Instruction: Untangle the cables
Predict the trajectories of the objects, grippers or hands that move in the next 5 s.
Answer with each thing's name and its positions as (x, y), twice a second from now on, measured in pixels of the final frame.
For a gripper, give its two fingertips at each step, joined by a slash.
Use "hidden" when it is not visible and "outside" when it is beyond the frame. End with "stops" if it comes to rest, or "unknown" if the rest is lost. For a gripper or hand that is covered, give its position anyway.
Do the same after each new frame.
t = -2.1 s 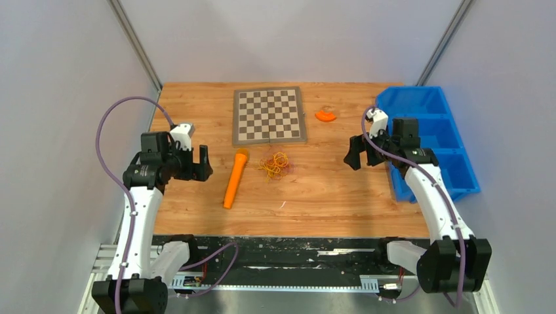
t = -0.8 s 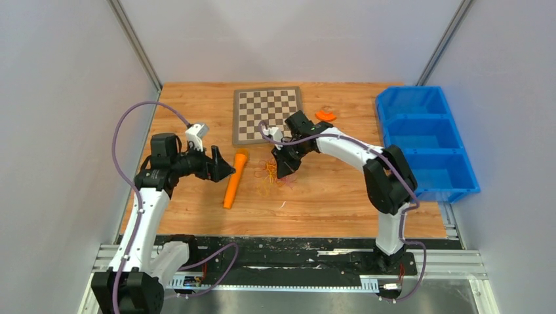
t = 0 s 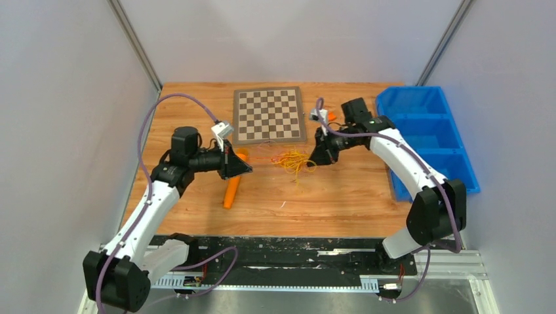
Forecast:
thin pink cable: (280, 158) (280, 156) (272, 148) (285, 158) (302, 174) (302, 171) (300, 172) (299, 173) (297, 169) (295, 168) (301, 169)
orange cable: (287, 160) (287, 156) (282, 149) (296, 157) (303, 176) (291, 184) (288, 187) stops
yellow cable: (295, 161) (301, 158) (312, 151) (330, 152) (328, 157) (317, 159) (312, 159) (309, 160) (304, 157) (303, 156) (296, 162)
yellow cable: (295, 161) (301, 160) (313, 154) (330, 156) (328, 162) (318, 164) (314, 165) (309, 167) (304, 165) (302, 164) (296, 170)
orange cable: (280, 159) (269, 156) (250, 146) (263, 160) (287, 187) (284, 196) stops
thin red cable: (274, 157) (262, 156) (241, 145) (256, 160) (286, 187) (285, 194) (285, 196) (287, 197) stops
robot's left gripper: (252, 168)/(252, 168) (222, 160)/(222, 160) (200, 150)/(200, 150) (233, 151)/(233, 151) (246, 155)/(257, 170) (295, 158)/(302, 174) (308, 159)/(312, 166) (310, 162)/(310, 162) (301, 158)/(301, 158) (301, 160)/(301, 160) (305, 160)/(305, 160)
robot's right gripper: (307, 165)/(308, 164) (339, 159)/(339, 158) (370, 152)/(370, 152) (371, 144)/(371, 144) (328, 145)/(328, 144) (319, 148)/(319, 147) (314, 143)/(314, 143) (311, 142)/(314, 135) (322, 157)/(332, 151) (316, 166)/(326, 159) (306, 169)/(313, 159)

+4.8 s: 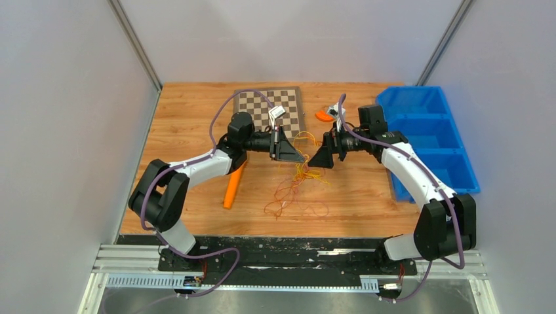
thin pink cable: (296, 172) (309, 164) (321, 157) (385, 118) (435, 106) (443, 97) (442, 79) (431, 91) (414, 103) (408, 107) (407, 107)
orange cable: (289, 187) (275, 183) (260, 179) (255, 178) (253, 184) (255, 184) (261, 181) (264, 180) (266, 180) (268, 180) (272, 176)
yellow cable: (305, 162) (281, 162) (258, 162) (251, 164) (248, 174) (255, 174) (267, 168) (273, 167) (274, 166) (278, 160) (284, 160)
yellow cable: (305, 170) (281, 170) (258, 169) (251, 170) (248, 179) (254, 179) (266, 174) (271, 173) (273, 172) (277, 166) (284, 165)
orange cable: (285, 199) (274, 193) (263, 186) (257, 185) (257, 189) (259, 190) (262, 187) (264, 187) stops
thin red cable: (296, 200) (280, 192) (264, 184) (258, 182) (256, 187) (257, 186) (260, 183) (263, 182) (264, 182) stops
robot's left gripper: (305, 160)/(305, 160) (301, 161)/(301, 161) (251, 153)/(251, 153) (246, 158)/(246, 158) (241, 177)/(241, 177) (258, 167)/(258, 167) (270, 164)/(270, 164) (272, 164)/(272, 164) (273, 164)/(273, 164) (277, 158)/(277, 158) (283, 154)/(283, 154)
robot's right gripper: (308, 164)/(317, 153) (312, 162)/(312, 162) (381, 152)/(382, 152) (394, 120)/(395, 120) (452, 65)/(453, 65) (461, 51)/(462, 51) (464, 32)/(465, 32) (446, 65)/(447, 65) (423, 92)/(434, 93) (402, 100)/(419, 101) (292, 154)/(300, 144)

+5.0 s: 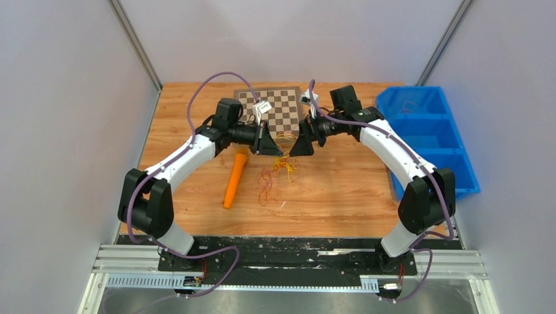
orange cable: (272, 175) (275, 169) (346, 101) (426, 57) (421, 88) (428, 105) (423, 116) (417, 129) (410, 141) stops
yellow cable: (284, 160) (285, 150) (273, 173) (264, 182) (265, 181) (266, 179) (266, 178) (266, 177) (267, 176) (275, 168) (277, 162)
yellow cable: (284, 165) (278, 160) (274, 176) (265, 184) (266, 183) (267, 181) (267, 180) (267, 179) (268, 178) (275, 171) (277, 167)
robot's left gripper: (283, 154)/(283, 154) (280, 150)/(280, 150) (265, 167)/(265, 167) (255, 179)/(255, 179) (256, 175)/(256, 175) (259, 173)/(259, 173) (259, 173)/(259, 173) (259, 172)/(259, 172) (260, 168)/(260, 168) (270, 162)/(270, 162) (275, 156)/(275, 156)
robot's right gripper: (291, 154)/(299, 143) (312, 128)/(313, 127) (385, 69)/(385, 69) (450, 19)/(451, 18) (460, 40)/(461, 40) (457, 66)/(457, 66) (491, 58)/(491, 58) (485, 67)/(486, 67) (446, 96)/(465, 100) (321, 141)/(331, 135) (282, 161)/(287, 155)

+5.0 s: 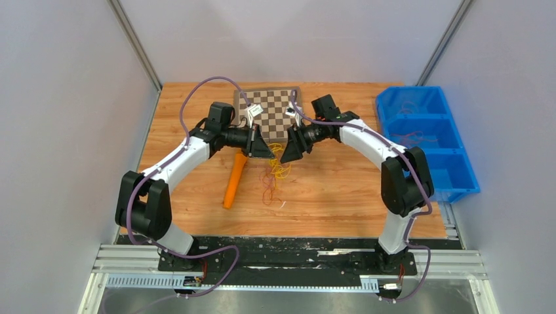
yellow cable: (277, 162) (280, 161) (282, 163) (279, 169) (273, 177) (272, 181) (274, 181) (293, 162) (342, 106) (381, 68) (333, 99)
yellow cable: (277, 167) (275, 168) (270, 180) (268, 181) (268, 183) (271, 184) (275, 185) (292, 165) (337, 108) (376, 70) (326, 116)
orange cable: (271, 186) (271, 186) (269, 192) (268, 194) (268, 195) (267, 197) (267, 198) (283, 179) (327, 123) (374, 78) (331, 118)
thin red cable: (272, 177) (271, 179) (272, 184) (272, 186) (273, 186) (274, 186) (275, 186) (289, 171) (328, 125) (370, 90) (336, 131)
robot's left gripper: (275, 157)/(275, 157) (273, 159)/(273, 159) (268, 164)/(268, 164) (259, 169)/(259, 169) (256, 176)/(256, 176) (270, 164)/(270, 164) (275, 166)/(275, 166) (275, 165)/(275, 165) (272, 172)/(272, 173) (266, 182)/(266, 182) (275, 118)/(284, 136)
robot's right gripper: (281, 161)/(285, 157) (294, 148)/(294, 147) (327, 134)/(327, 133) (393, 78)/(394, 78) (407, 83)/(421, 78) (305, 160)/(311, 149) (278, 166)/(282, 155) (276, 155)/(277, 155) (319, 90)/(320, 90) (393, 25)/(394, 25) (350, 67)/(350, 66)

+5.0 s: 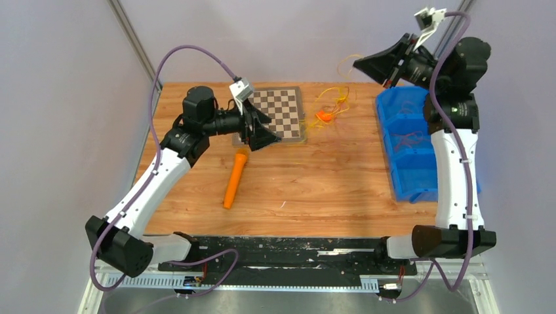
yellow cable: (334, 95) (316, 153) (321, 88) (315, 106) (307, 121) (298, 141) (281, 181) (280, 176) (278, 170) (276, 168) (275, 163)
yellow cable: (327, 113) (312, 170) (315, 110) (307, 135) (295, 153) (281, 178) (274, 206) (274, 195) (278, 184) (280, 178) (283, 171)
orange cable: (333, 114) (311, 170) (320, 108) (309, 134) (296, 157) (286, 178) (287, 188) (283, 184) (278, 182) (276, 180) (275, 179)
thin red cable: (336, 128) (335, 170) stops
robot's left gripper: (272, 121)/(282, 138) (309, 109)/(321, 126) (288, 177)/(290, 179) (287, 116)/(297, 138) (307, 141)/(307, 141) (281, 183)/(281, 183) (264, 208)/(264, 208) (272, 182)/(272, 182) (275, 166)/(275, 166) (277, 160)/(277, 160) (260, 161)/(260, 161)
robot's right gripper: (353, 63)/(353, 63) (321, 95)/(321, 94) (344, 47)/(345, 46) (317, 89)/(318, 88) (311, 89)/(311, 88) (362, 23)/(362, 22) outside (342, 99)/(355, 87) (295, 182)/(301, 164) (275, 187)/(283, 176) (290, 167)/(290, 167)

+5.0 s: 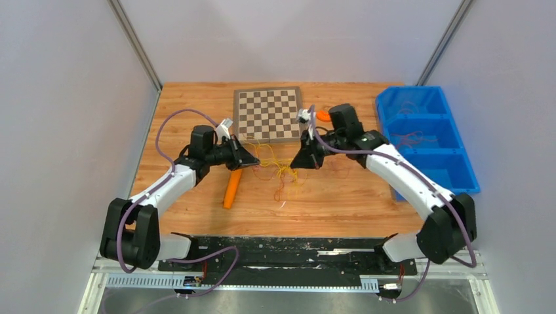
yellow cable: (275, 163) (294, 139) (271, 173) (273, 169) (272, 167) (275, 168) (279, 168) (291, 140) (327, 68) (372, 81) (413, 109)
yellow cable: (283, 171) (269, 169) (276, 174) (280, 173) (279, 172) (282, 173) (283, 181) (289, 176) (282, 178) (279, 181) (279, 182)
orange cable: (275, 179) (278, 183) (273, 186) (275, 184) (275, 184) (276, 185) (281, 195) (283, 189) (280, 192) (279, 195) (278, 197)
robot's left gripper: (259, 161)/(259, 161) (253, 173)/(253, 173) (247, 182)/(247, 182) (260, 165)/(260, 165) (261, 166)/(261, 166) (250, 166)/(254, 160) (250, 131)/(260, 149) (274, 159)/(276, 162) (267, 184)/(267, 184) (256, 177)/(266, 188) (256, 178)/(267, 191)
robot's right gripper: (290, 166)/(291, 166) (358, 66)/(359, 66) (425, 11)/(426, 10) (291, 174)/(296, 154) (280, 191)/(282, 170) (284, 169)/(284, 169) (276, 155)/(277, 154) (280, 119)/(280, 118) (333, 29)/(334, 28) (378, 38)/(379, 38) (427, 79)/(428, 79)

